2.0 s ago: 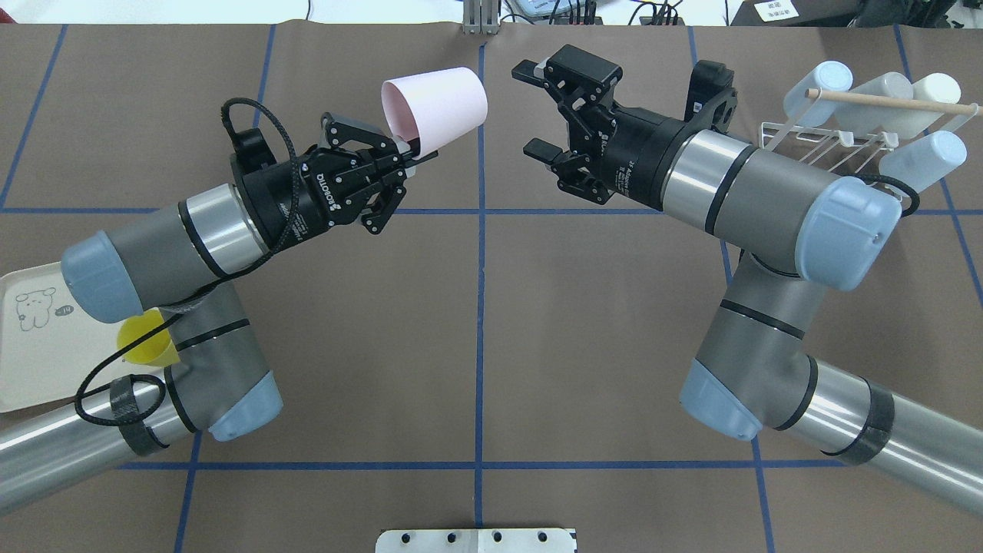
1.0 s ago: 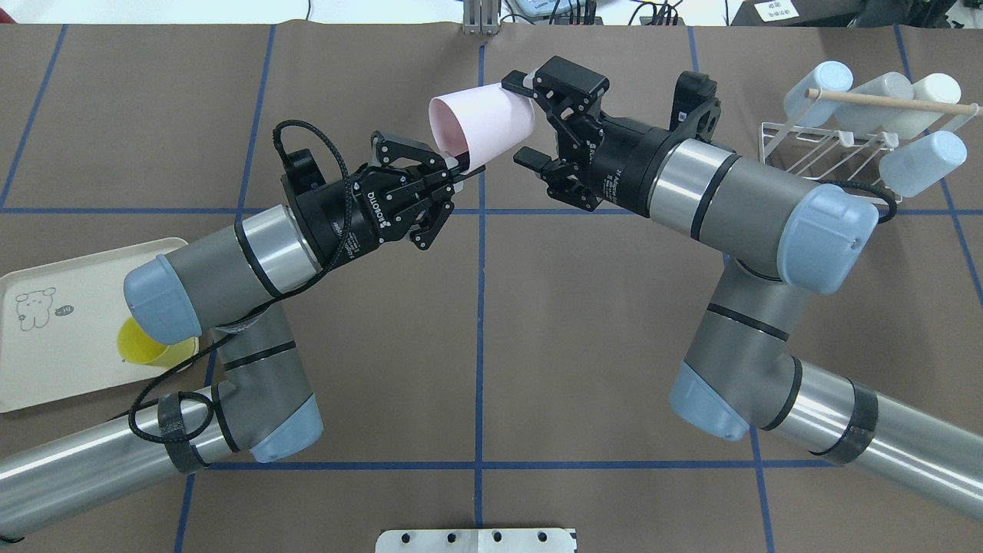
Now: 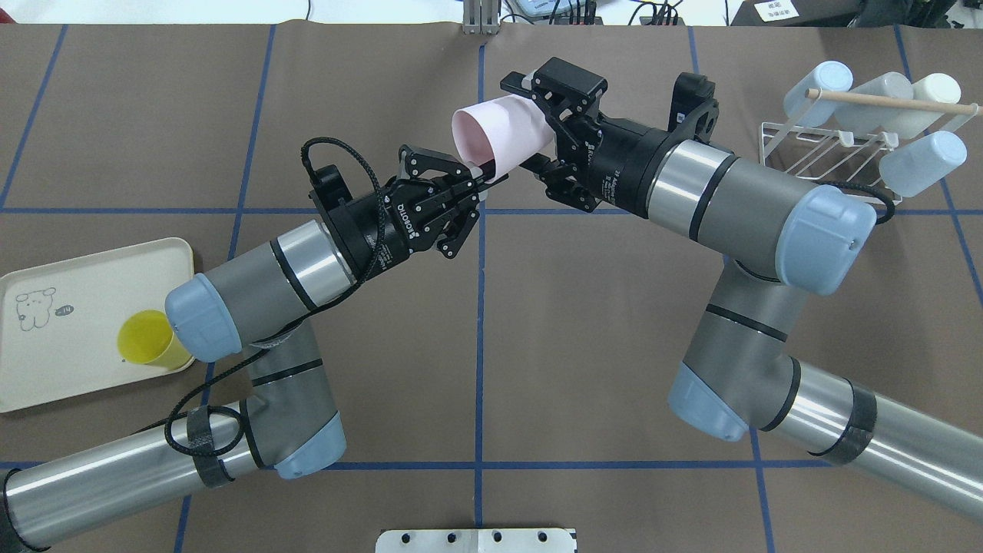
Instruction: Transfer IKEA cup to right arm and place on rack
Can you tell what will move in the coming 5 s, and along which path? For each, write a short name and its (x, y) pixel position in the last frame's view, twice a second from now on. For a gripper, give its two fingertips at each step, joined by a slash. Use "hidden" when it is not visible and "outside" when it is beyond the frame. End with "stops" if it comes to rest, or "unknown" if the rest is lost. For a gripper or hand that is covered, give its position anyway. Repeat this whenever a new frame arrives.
pink cup: (504, 135) (506, 140) (508, 143) (505, 141) (531, 118) (558, 94) (608, 74) (665, 55) (728, 48) (803, 64) (876, 84)
robot's left gripper: (504, 169)/(504, 166) (506, 175)/(506, 173) (510, 177)/(509, 174) (512, 184)/(508, 167) (503, 201)/(487, 140) (493, 197)/(476, 129) (455, 186)/(452, 132) (378, 162)/(397, 119) (260, 124)/(306, 89) (152, 184)/(210, 168) (73, 216)/(136, 208)
robot's right gripper: (505, 83)/(516, 152) (506, 82)/(517, 151) (506, 83)/(517, 151) (505, 89)/(512, 140) (513, 86)/(518, 135) (558, 48)/(561, 97) (626, 7)/(636, 51) outside/(697, 31) (728, 2)/(762, 25) (799, 22)/(841, 37) (870, 50)/(920, 57)

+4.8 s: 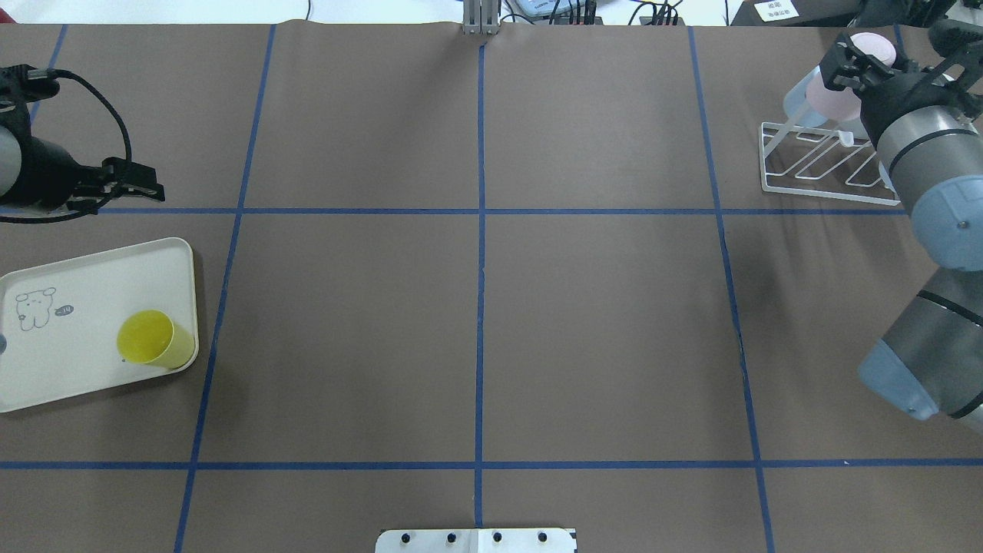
pink cup: (849, 77) (907, 93) (912, 103) (909, 106) (908, 110) (907, 114) (905, 118) (903, 123) (900, 130) (899, 135) (901, 138)
robot's left gripper: (98, 206)/(160, 195) (60, 222)/(125, 215) stops
robot's right gripper: (842, 40)/(889, 51) (895, 58)/(948, 64) (899, 68)/(952, 74) (896, 73)/(948, 79) (898, 73)/(948, 82) (897, 81)/(947, 89) (893, 85)/(943, 93) (891, 92)/(940, 100) (886, 99)/(934, 106) (885, 104)/(933, 112) (888, 107)/(936, 115)

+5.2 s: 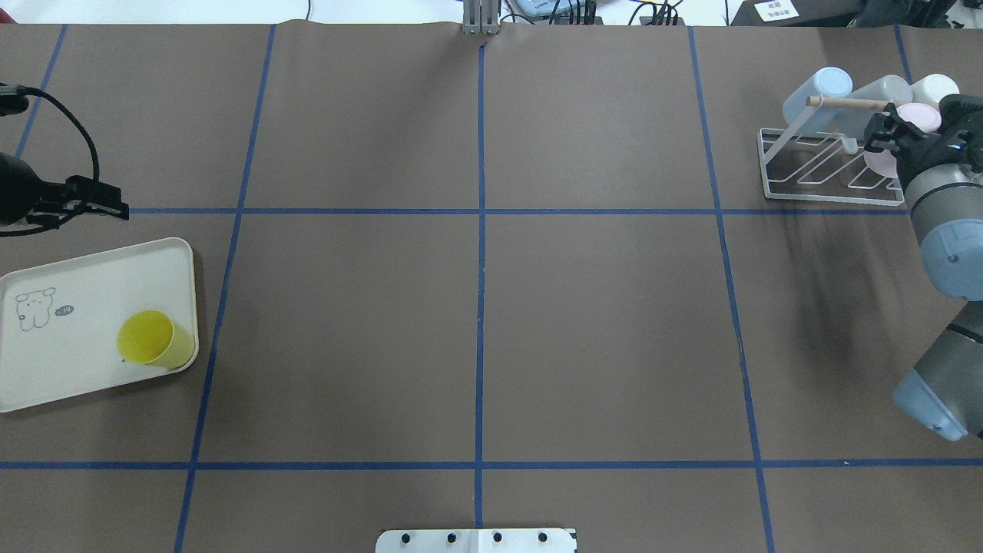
pink cup: (902, 140) (879, 160) (875, 163) hidden hidden hidden (875, 163) stops
robot's left gripper: (60, 220)/(125, 213) (61, 220)/(126, 213) (61, 221)/(125, 214) (52, 236)/(117, 229) (36, 262)/(101, 256) (50, 294)/(113, 286) (73, 324)/(136, 315) (77, 342)/(140, 334) (88, 349)/(142, 342) (102, 344)/(152, 339) (124, 345)/(140, 343)
robot's right gripper: (889, 108)/(936, 116) (880, 109)/(947, 120) (879, 101)/(946, 113) (876, 60)/(939, 77) (791, 52)/(833, 83) (656, 83)/(682, 126) (609, 112)/(633, 155) (601, 125)/(625, 168) stops

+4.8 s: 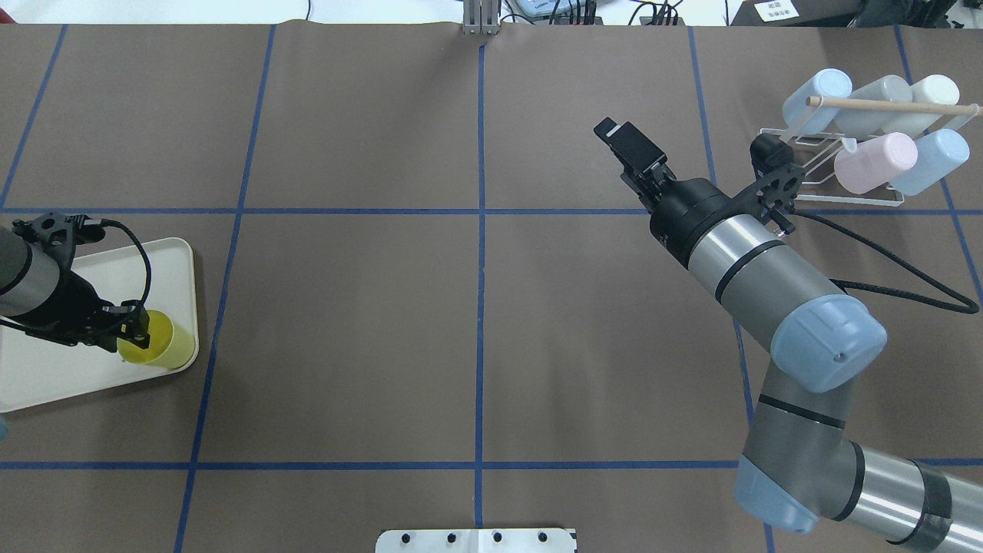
yellow cup: (155, 339) (133, 342) (91, 294) (163, 204) (243, 183) (322, 162) (385, 171) (428, 184) (442, 185) (454, 188) (471, 210)
robot's left gripper: (112, 344)/(150, 340) (116, 350)/(118, 350) (60, 303)/(62, 302) (143, 218)/(145, 217) (267, 194)/(268, 192) (331, 178)/(331, 177) (368, 197)/(367, 195) (427, 216)/(426, 214) (436, 217)/(436, 215) (447, 216)/(447, 215) (464, 242)/(463, 240)
robot's right gripper: (601, 126)/(625, 169) (601, 129)/(625, 171) (597, 133)/(622, 175) (583, 153)/(608, 194) (577, 157)/(602, 198) (571, 147)/(590, 193) (543, 146)/(555, 196) (491, 161)/(502, 215) (480, 168)/(491, 223) stops

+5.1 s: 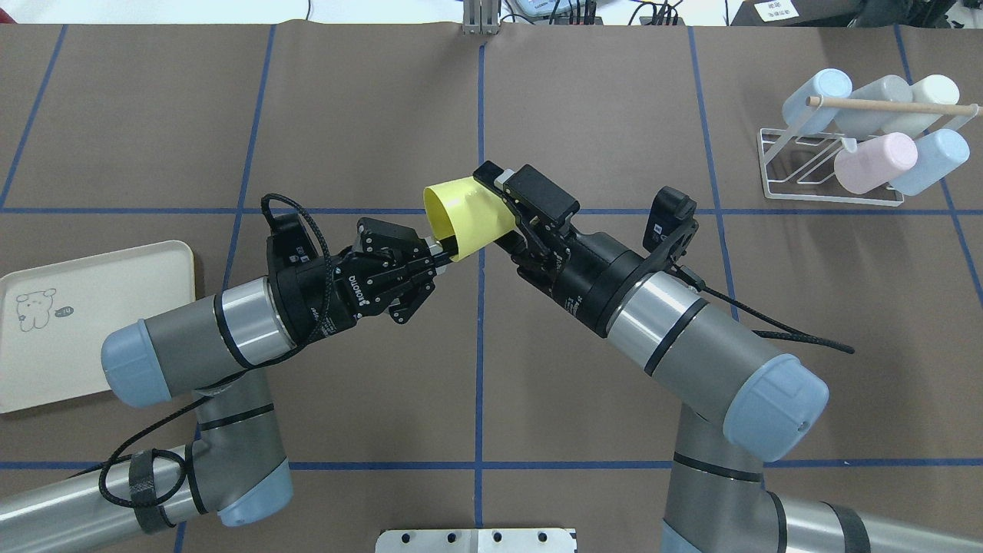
yellow cup: (475, 215) (478, 216) (481, 216) (487, 215) (516, 194) (545, 174) (590, 145) (646, 109) (712, 82) (776, 85) (827, 89)
robot's left gripper: (467, 244)/(466, 242) (473, 245)/(472, 243) (476, 245)/(476, 244) (478, 246)/(477, 243) (476, 265)/(465, 220) (460, 269)/(447, 215) (408, 269)/(405, 234) (327, 229)/(335, 199) (252, 189)/(273, 161) (179, 162)/(209, 132) (74, 161)/(116, 141)
robot's right gripper: (480, 171)/(491, 224) (480, 172)/(491, 225) (482, 171)/(492, 225) (481, 173)/(487, 217) (496, 156)/(500, 198) (532, 132)/(540, 170) (577, 125)/(597, 152) (636, 75)/(668, 99) (692, 46)/(733, 66) (756, 54)/(804, 66) (812, 67)/(865, 74)

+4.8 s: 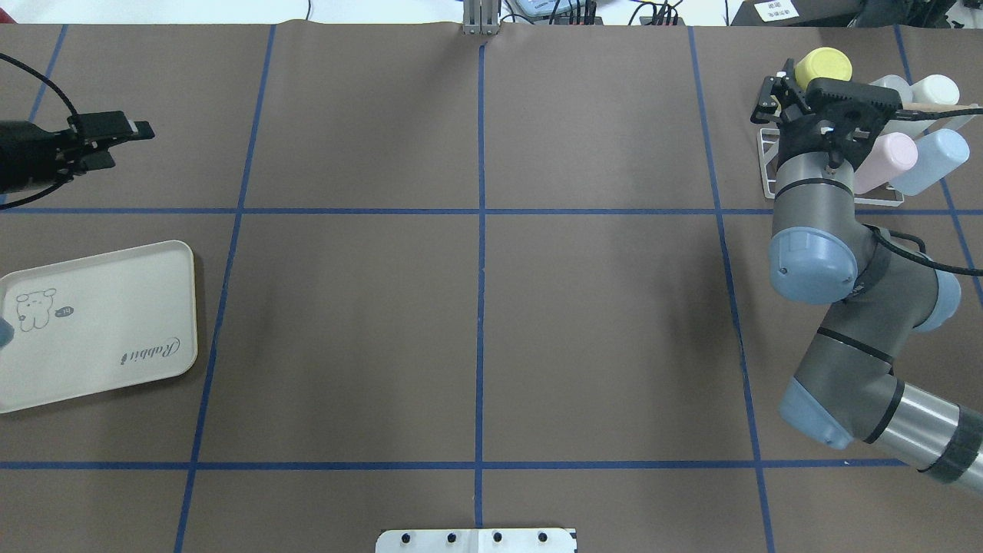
yellow cup: (814, 86) (846, 94) (868, 103) (864, 114) (866, 123) (864, 130) (860, 136) (855, 140) (850, 146) (840, 155) (831, 163)
robot's left gripper: (111, 157)/(148, 132) (42, 165)/(90, 149) (35, 167)/(84, 152) stops
robot's right gripper: (792, 65)/(843, 73) (839, 71)/(894, 76) (841, 82)/(896, 87) (837, 95)/(891, 99) (840, 104)/(893, 108) (840, 110)/(893, 114) (835, 116)/(887, 119) (832, 122)/(883, 125) (828, 125)/(879, 128) (816, 129)/(885, 133) (808, 122)/(877, 126)

